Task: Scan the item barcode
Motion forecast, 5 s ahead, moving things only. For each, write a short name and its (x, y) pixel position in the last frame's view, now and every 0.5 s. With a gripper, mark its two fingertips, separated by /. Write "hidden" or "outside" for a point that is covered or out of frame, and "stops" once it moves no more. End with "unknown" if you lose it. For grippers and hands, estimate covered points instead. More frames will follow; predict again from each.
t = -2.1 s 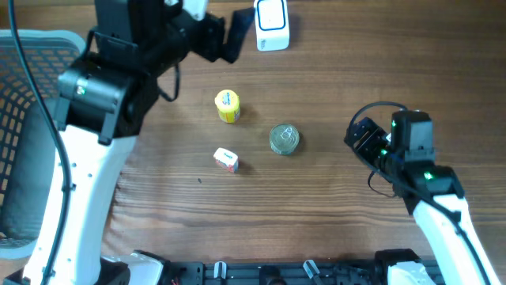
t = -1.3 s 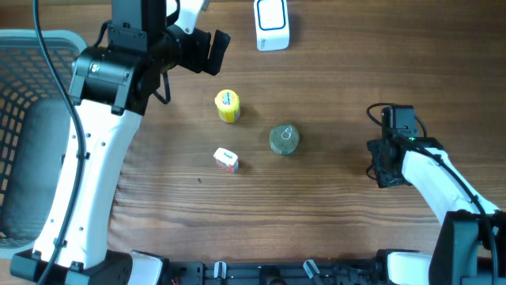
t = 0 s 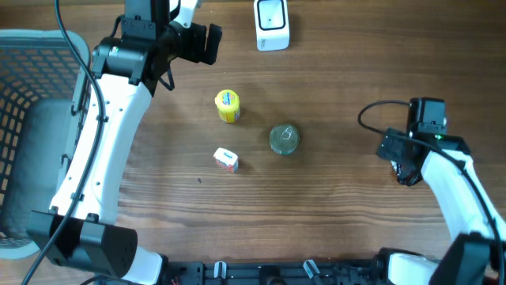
red and black packet: (405, 169) (395, 154) (430, 159) (465, 163) (500, 167) hidden (500, 170) stops
robot's left gripper: (176, 20)/(219, 34) (176, 20)/(219, 35) (176, 22)/(219, 37) (176, 24)/(218, 38) (194, 27)/(235, 43) (203, 29)/(245, 47) (80, 35)/(137, 27) outside/(70, 46) (20, 58)/(92, 52) stops
robot's right gripper: (390, 149)/(428, 164) (378, 158)/(404, 167) (387, 147)/(404, 149) (404, 133)/(405, 133) outside (498, 123)/outside (299, 114)/(327, 128) (303, 134)/(333, 154) (291, 125)/(319, 150) (277, 125)/(302, 151) (266, 132)/(287, 149)

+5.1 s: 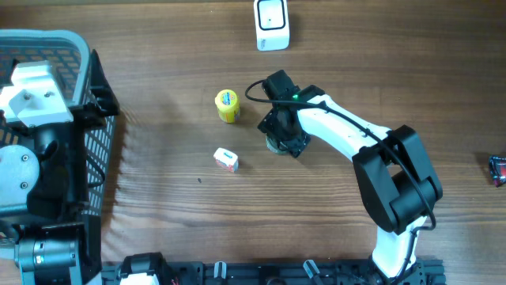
green-labelled tin can: (280, 139) hidden (292, 132) (296, 132) (293, 131) (295, 132) (296, 144) (294, 180) (273, 181) (271, 150) (265, 78)
robot's left gripper: (19, 59)/(92, 53) (18, 59)/(91, 52) (22, 61)/(94, 55) (22, 61)/(94, 55) (22, 61)/(94, 55) (22, 61)/(94, 55) (23, 60)/(95, 54) (27, 57)/(97, 52) (31, 56)/(101, 52) stops
robot's right gripper: (268, 132)/(289, 149) (276, 135)/(310, 131) (274, 127)/(308, 127) (277, 145)/(312, 143) (276, 137)/(311, 134) (282, 136)/(309, 130) (285, 148)/(310, 144) (280, 185)/(308, 186) (256, 180)/(282, 191) (255, 164)/(278, 170) (256, 69)/(282, 65)

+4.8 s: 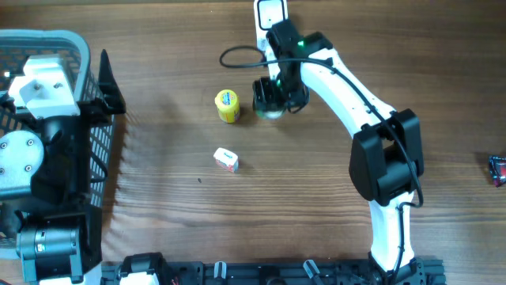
green-labelled tin can: (270, 105) (259, 37) (252, 6) hidden (267, 3) hidden (466, 118) (472, 128) (478, 135) stops
robot's left gripper: (33, 57)/(102, 53) (32, 56)/(102, 53) (32, 56)/(102, 53) (32, 56)/(102, 53) (32, 56)/(102, 53) (30, 54)/(100, 50) (30, 54)/(101, 51) (30, 54)/(100, 51) (25, 50)/(97, 46) stops
robot's right gripper: (256, 107)/(281, 105) (249, 11)/(276, 0) (247, 2)/outside (259, 2)/outside (258, 5)/outside (314, 4)/outside (456, 109)/(481, 126) (478, 125)/(504, 154) (392, 57)/(431, 70) (257, 163)/(284, 138) (229, 171)/(247, 142)

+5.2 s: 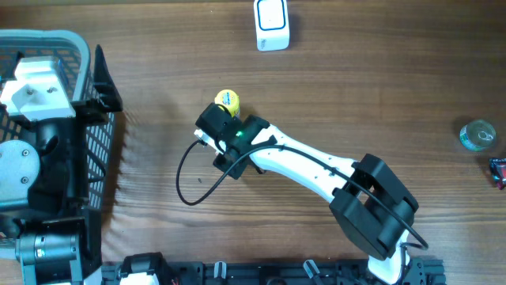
pink and white tissue pack: hidden (226, 160) (224, 156) (233, 142) (280, 101) (285, 92) (284, 63) (278, 32) (270, 9) (272, 2) (269, 5)
robot's left gripper: (23, 52)/(96, 48) (24, 53)/(96, 48) (24, 53)/(96, 48) (24, 53)/(96, 48) (30, 48)/(99, 43) (41, 45)/(105, 41) (47, 52)/(110, 49) (64, 65)/(121, 62) (71, 66)/(126, 64) (65, 82)/(117, 73) (73, 81)/(122, 71)
robot's right gripper: (228, 165)/(241, 144) (245, 187)/(260, 154) (227, 163)/(228, 159) (237, 142)/(239, 138) (295, 100)/(296, 96) (294, 86)/(293, 81) (293, 76)/(293, 70) (274, 36)/(276, 35) outside (272, 1)/(270, 5) (254, 7)/(253, 11)

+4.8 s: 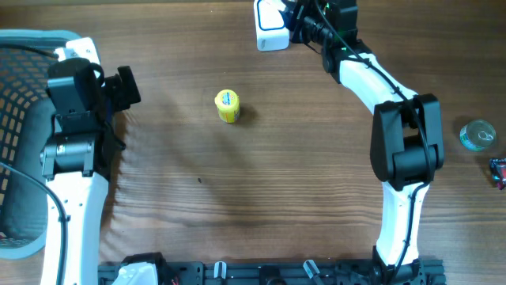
pink and white tissue pack: (274, 2) (260, 9) (260, 13) hidden (403, 70) hidden hidden hidden hidden hidden hidden
robot's left gripper: (73, 82)/(122, 72) (72, 82)/(121, 71) (71, 83)/(120, 72) (71, 83)/(119, 72) (76, 81)/(124, 70) (84, 80)/(131, 70) (85, 80)/(132, 71) (83, 102)/(132, 91) (126, 100)/(174, 109) (111, 96)/(161, 102) (111, 96)/(161, 102)
robot's right gripper: (280, 2)/(279, 7) (263, 12)/(262, 16) (264, 16)/(263, 20) outside (446, 68)/(450, 71) outside (367, 31)/(408, 41) (224, 107)/(252, 84) (209, 118)/(231, 90) (215, 110)/(226, 96) (254, 112)/(266, 100)

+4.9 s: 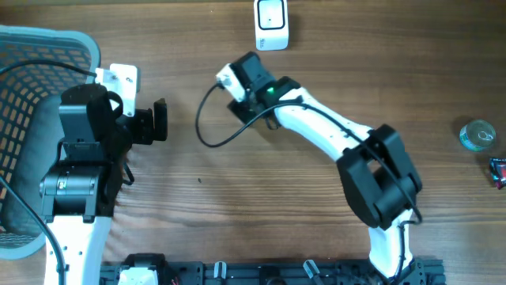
small yellow bottle: hidden hidden (285, 101) (290, 54) (292, 11) (287, 7) (274, 14) (264, 23) (267, 13) hidden (459, 90)
robot's left gripper: (111, 96)/(161, 102) (116, 97)/(164, 102) (120, 98)/(166, 103) (122, 97)/(168, 103) (123, 97)/(169, 102) (123, 101)/(169, 105) (123, 101)/(169, 105) (124, 104)/(170, 108) (124, 104)/(169, 108) stops
robot's right gripper: (236, 110)/(247, 97) (270, 115)/(280, 108) (283, 92)/(285, 87) (283, 66)/(291, 56) (281, 12)/(298, 1) (279, 6)/outside (269, 20)/(274, 3) (256, 25)/(258, 8) (257, 27)/(258, 11) (368, 20)/(388, 11) (437, 64)/(457, 68)

